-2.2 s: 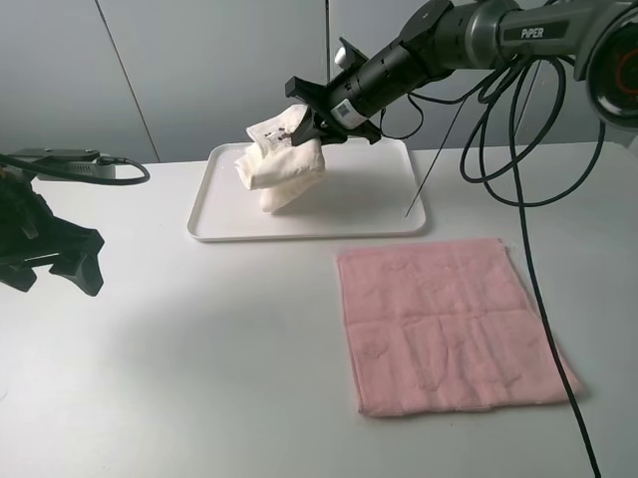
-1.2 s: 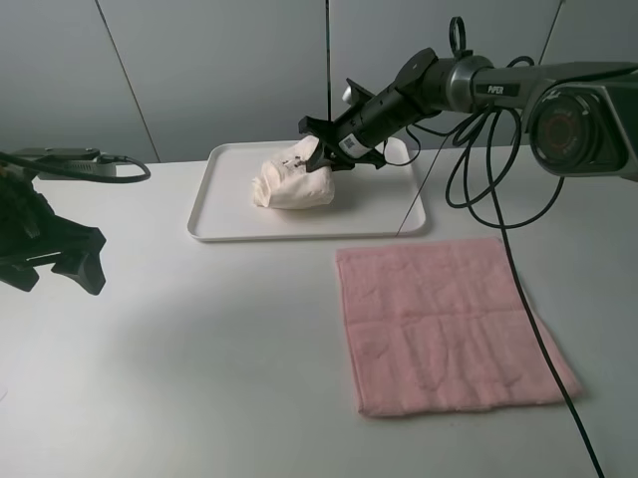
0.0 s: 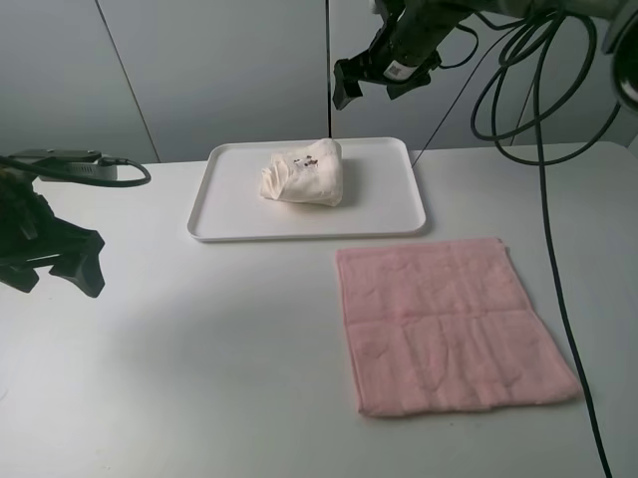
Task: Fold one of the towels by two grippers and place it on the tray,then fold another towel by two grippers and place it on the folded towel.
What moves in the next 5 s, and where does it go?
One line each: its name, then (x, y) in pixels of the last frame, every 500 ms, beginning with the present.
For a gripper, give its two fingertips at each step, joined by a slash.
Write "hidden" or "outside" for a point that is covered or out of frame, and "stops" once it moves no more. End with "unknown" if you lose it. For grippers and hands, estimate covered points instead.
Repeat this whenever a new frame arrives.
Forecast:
left gripper: (27, 293)/(95, 298) (36, 293)/(100, 301) (86, 298)/(135, 307) (165, 312)/(198, 321) (238, 352)/(266, 360) (290, 381)/(312, 396) (303, 388)/(323, 407) (306, 390)/(326, 410) (310, 408)/(329, 429) (326, 439)/(344, 463) (336, 453)/(354, 476)
right gripper: (339, 110)/(392, 99) (392, 90)/(445, 57) (453, 161)/(503, 130) (524, 283)/(561, 264) (557, 374)/(586, 353) (558, 405)/(585, 375) (569, 409)/(592, 377) (567, 420)/(588, 388) (569, 437)/(589, 396) stops

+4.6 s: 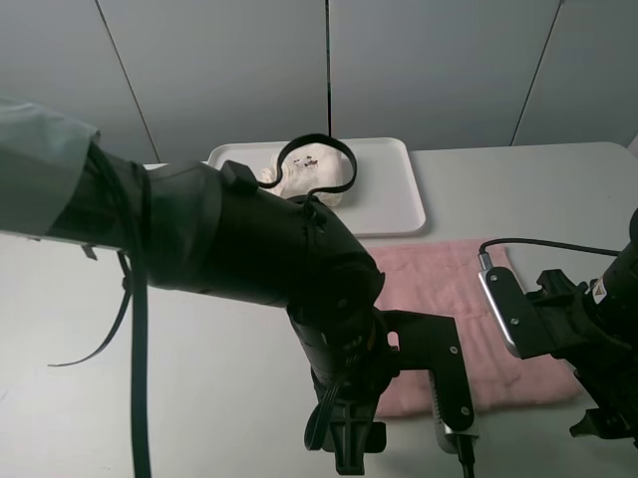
left gripper: (332, 449)/(350, 474) (338, 455)/(356, 476) (343, 460)/(360, 476) (344, 463)/(361, 476) (346, 465)/(364, 476) stops
right gripper: (572, 434)/(590, 394) (572, 434)/(590, 394) (570, 432)/(590, 394) (568, 430)/(588, 392) (568, 430)/(588, 392) (568, 431)/(588, 393) (569, 435)/(587, 396) (578, 439)/(590, 397) (592, 443)/(597, 400) (586, 437)/(590, 406) (572, 419)/(577, 406)

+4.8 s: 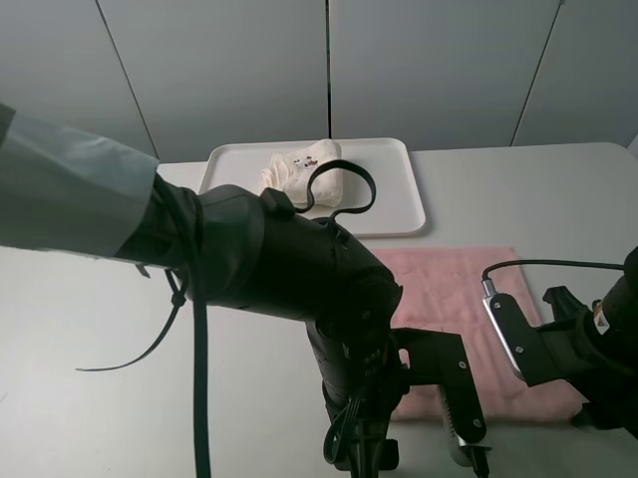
pink towel: (454, 336) (453, 336) (453, 337) (453, 338) (459, 332) (465, 314) (468, 292) (469, 284) (472, 275) (478, 277) (478, 278)
left gripper: (347, 467)/(365, 476) (351, 472)/(363, 476) (356, 476)/(361, 476) (363, 475)/(366, 476) (386, 454)/(389, 459) (404, 414)/(408, 420) (418, 368)/(423, 373) (422, 322)/(427, 326) (414, 288)/(419, 293) (395, 275)/(422, 277) (356, 218)/(397, 237)
right gripper: (574, 422)/(580, 408) (567, 411)/(572, 401) (560, 400)/(563, 393) (557, 397)/(560, 391) (552, 394)/(554, 385) (554, 365)/(558, 356) (560, 325)/(566, 317) (545, 335)/(553, 320) (524, 299)/(525, 290) (546, 291)/(529, 274) (540, 259)/(520, 241)

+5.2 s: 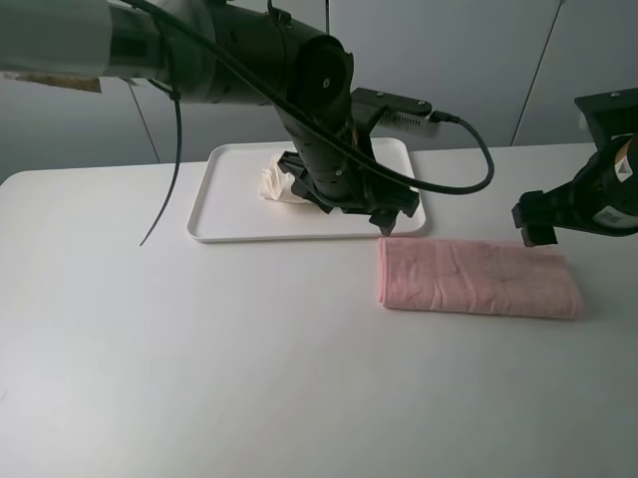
pink towel: (478, 278) (478, 278) (478, 278) (478, 278) (478, 278) (478, 278) (478, 279) (478, 279) (478, 279) (477, 275) (458, 269)
left gripper: (327, 212)/(387, 236) (345, 239)/(393, 255) (343, 258)/(399, 271) (340, 266)/(395, 277) (338, 271)/(393, 281) (337, 272)/(392, 281) (337, 272)/(392, 282) (337, 273)/(392, 282) (336, 273)/(391, 283) (335, 273)/(390, 283) (337, 275)/(385, 284)
right gripper: (532, 245)/(518, 227) (552, 255)/(633, 257) (539, 262)/(621, 268) (538, 270)/(618, 274) (537, 276)/(611, 279) (536, 280)/(600, 283) (535, 284)/(588, 287) (535, 287)/(573, 289) (538, 287)/(553, 287) (532, 268)/(538, 268) (492, 246)/(499, 246)

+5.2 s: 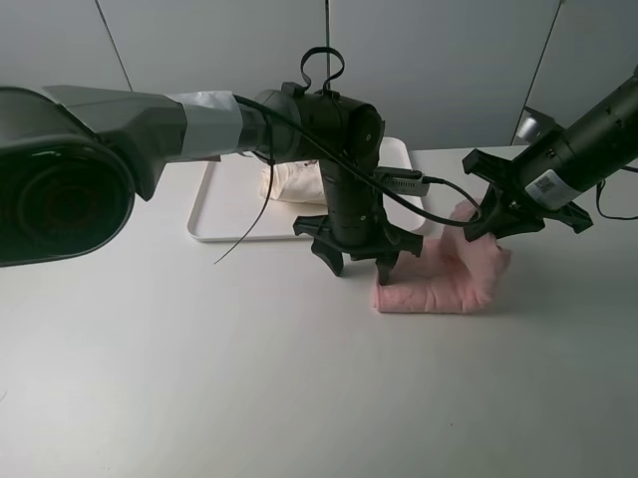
pink towel: (446, 267) (431, 269) (425, 272) (422, 271) (421, 270) (420, 269) (420, 269) (420, 269) (421, 270) (413, 272) (400, 271)
left gripper: (339, 276)/(383, 285) (331, 272)/(385, 285) (328, 272)/(383, 285) (325, 266)/(380, 278) (320, 239)/(375, 249) (315, 213)/(369, 220) (311, 191)/(365, 196) (313, 191)/(366, 197) (315, 192)/(368, 198) (315, 191)/(368, 198) (314, 181)/(365, 187)
right gripper: (468, 239)/(475, 240) (438, 242)/(445, 245) (412, 250)/(422, 255) (409, 248)/(433, 263) (421, 236)/(447, 254) (433, 224)/(461, 244) (443, 219)/(474, 241) (444, 249)/(479, 268) (430, 263)/(469, 277) (424, 271)/(439, 276) (409, 265)/(418, 269)

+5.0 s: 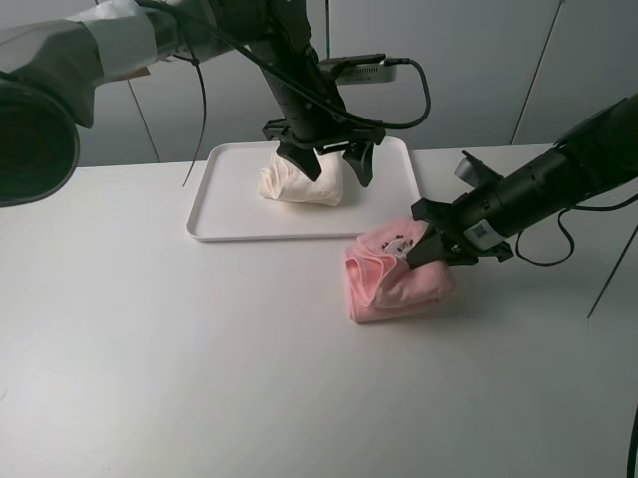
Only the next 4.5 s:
pink towel: (399, 271) (348, 200) (302, 135) (299, 141) (310, 162) stops
left gripper: (314, 180)/(365, 186) (273, 127)/(322, 123) (235, 78)/(282, 66) (233, 78)/(280, 68) (232, 78)/(279, 68) (232, 77)/(280, 67) (210, 64)/(259, 59) (161, 54)/(213, 58) outside outside
right gripper: (408, 265)/(417, 269) (358, 189)/(366, 194) (313, 120)/(320, 126) (308, 130)/(315, 135) (322, 156)/(329, 161) (317, 144)/(353, 161) (401, 90)/(448, 89) (490, 87)/(549, 73) outside outside

